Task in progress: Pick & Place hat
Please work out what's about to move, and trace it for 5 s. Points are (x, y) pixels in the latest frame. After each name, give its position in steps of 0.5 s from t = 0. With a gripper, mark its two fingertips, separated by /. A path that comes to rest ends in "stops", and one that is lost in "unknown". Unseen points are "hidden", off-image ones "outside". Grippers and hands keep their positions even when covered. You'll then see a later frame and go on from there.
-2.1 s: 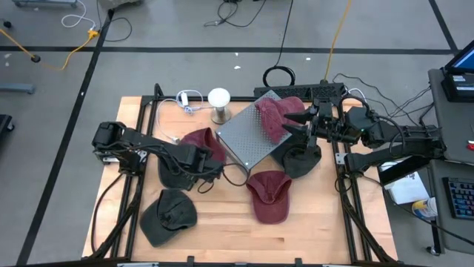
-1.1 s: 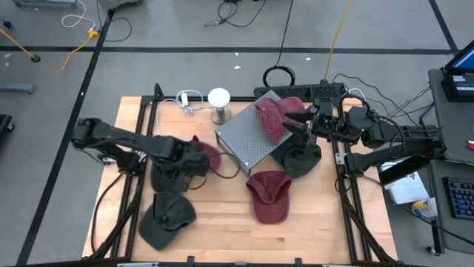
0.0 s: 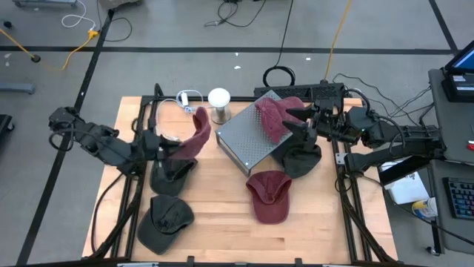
maroon baseball cap: (190, 136) (201, 109) (216, 86) (248, 74) (271, 76) (280, 82) (285, 87) (291, 90) (300, 88) (308, 87) (307, 86)
robot's left gripper: (187, 144)/(187, 145) (184, 122)/(185, 122) (199, 112)/(199, 112) (224, 98)/(224, 99) (250, 105)/(250, 105) (254, 106)/(255, 107) (255, 99)/(256, 104) (254, 94)/(256, 103) (262, 98)/(263, 103) (258, 102)/(262, 109) (249, 98)/(255, 109)
robot's right gripper: (282, 120)/(286, 110) (283, 118)/(285, 111) (281, 115)/(281, 111) (279, 116)/(277, 112) (300, 101)/(293, 96) (306, 101)/(298, 96) (310, 102)/(310, 102) (317, 98)/(316, 98) (338, 92)/(338, 92) (330, 69)/(330, 69) (305, 68)/(305, 68)

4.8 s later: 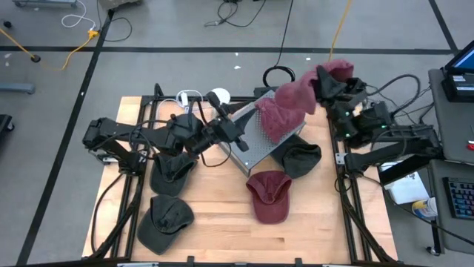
maroon baseball cap: (313, 86) (297, 85) (283, 86) (275, 88) (274, 87) (270, 82) (267, 78) (263, 75) (259, 73) (271, 75) (272, 75)
robot's left gripper: (251, 100)/(255, 107) (251, 103)/(257, 116) (246, 98)/(252, 110) (244, 95)/(250, 102) (243, 95)/(243, 95) (238, 89)/(239, 89) (236, 86)/(236, 86) (231, 83)/(232, 84) (241, 89)/(241, 89) (249, 92)/(249, 92) (251, 94)/(251, 95)
robot's right gripper: (317, 67)/(317, 67) (296, 67)/(296, 67) (280, 66)/(280, 66) (274, 70)/(274, 70) (273, 76)/(268, 77) (276, 97)/(272, 97) (291, 128)/(295, 121) (292, 125)/(301, 115) (290, 112)/(300, 102) (291, 108)/(299, 100) (296, 102)/(296, 101)

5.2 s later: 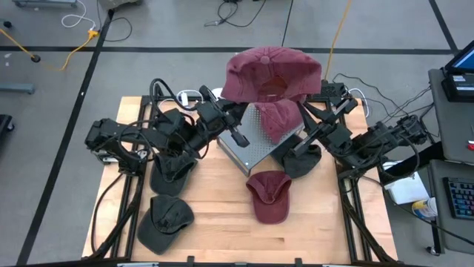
maroon baseball cap: (272, 75) (280, 75) (278, 83) (264, 98) (245, 114) (236, 120) (235, 120) (233, 121) (241, 116) (251, 110) (264, 103)
robot's left gripper: (251, 94)/(252, 96) (241, 97)/(250, 106) (213, 96)/(224, 108) (194, 100)/(207, 118) (194, 100)/(207, 119) (204, 105)/(216, 122) (213, 110)/(219, 119) (212, 108)/(212, 109) (220, 100)/(220, 101) (242, 94)/(242, 95) (265, 82)/(265, 82)
robot's right gripper: (299, 100)/(299, 100) (317, 92)/(317, 92) (317, 95)/(317, 95) (308, 101)/(308, 101) (278, 116)/(278, 116) (272, 120)/(272, 120) (271, 120)/(271, 120) (271, 124)/(274, 121) (288, 130)/(299, 118) (319, 107)/(326, 97) (349, 96)/(348, 86)

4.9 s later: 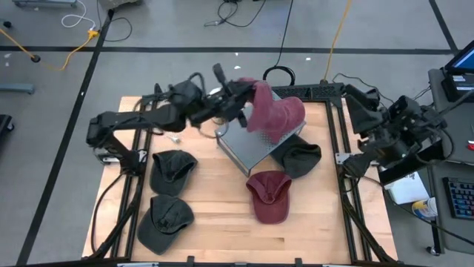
maroon baseball cap: (259, 105) (277, 99) (282, 101) (281, 108) (282, 112) (281, 115) stops
robot's left gripper: (261, 83)/(261, 84) (279, 75)/(279, 75) (291, 74)/(291, 74) (291, 84)/(291, 84) (289, 93)/(289, 93) (281, 94)/(281, 94) (271, 101)/(271, 101) (262, 109)/(261, 109) (261, 110)/(259, 114) (261, 100)/(259, 112) (242, 114)/(249, 123)
robot's right gripper: (347, 96)/(346, 86) (345, 100)/(344, 90) (338, 105)/(338, 95) (335, 108)/(336, 97) (332, 111)/(333, 100) (327, 115)/(328, 105) (322, 120)/(324, 108) (313, 120)/(318, 110) (310, 123)/(315, 113) stops

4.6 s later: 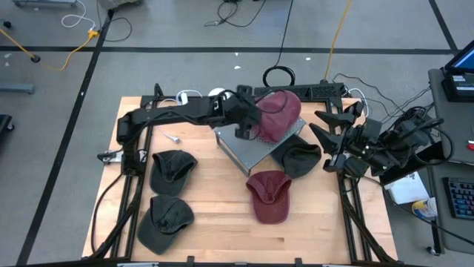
robot's left gripper: (257, 103)/(256, 115) (243, 116)/(249, 124) (252, 112)/(259, 119) (251, 120)/(256, 126) (240, 137)/(244, 144) (233, 165)/(236, 172) (224, 191)/(230, 198) (231, 201)/(244, 206) (241, 205)/(254, 205) (241, 206)/(251, 205) (250, 206)/(259, 205)
robot's right gripper: (310, 123)/(315, 113) (310, 124)/(314, 114) (310, 125)/(314, 114) (310, 124)/(314, 114) (300, 136)/(304, 126) (295, 150)/(297, 142) (294, 153)/(296, 147) (288, 186)/(290, 179) (290, 201)/(289, 194) (295, 199)/(292, 190) (295, 199)/(292, 190)

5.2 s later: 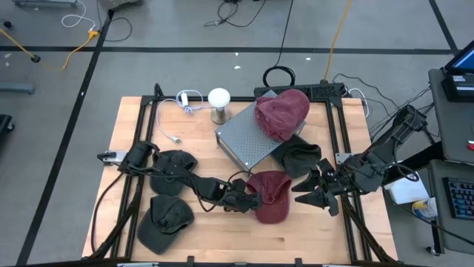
maroon baseball cap: (270, 196) (272, 197) (275, 211) (263, 204) (241, 168) (218, 119) (222, 83) (224, 73) (234, 73) (240, 74) (254, 75)
robot's left gripper: (252, 206)/(261, 205) (257, 205)/(260, 204) (256, 216)/(257, 216) (240, 209)/(240, 209) (215, 172)/(215, 172) (199, 132)/(199, 132) (204, 102)/(205, 102) (209, 93)/(209, 93) (217, 92)/(217, 92) (216, 92)/(218, 94) (207, 97)/(216, 103)
robot's right gripper: (295, 199)/(292, 191) (295, 199)/(292, 191) (294, 197)/(292, 189) (301, 199)/(292, 186) (294, 183)/(291, 167) (290, 160)/(295, 143) (285, 129)/(295, 110) (257, 117)/(268, 96) (250, 108)/(260, 91) (262, 93)/(262, 93) (284, 82)/(285, 82)

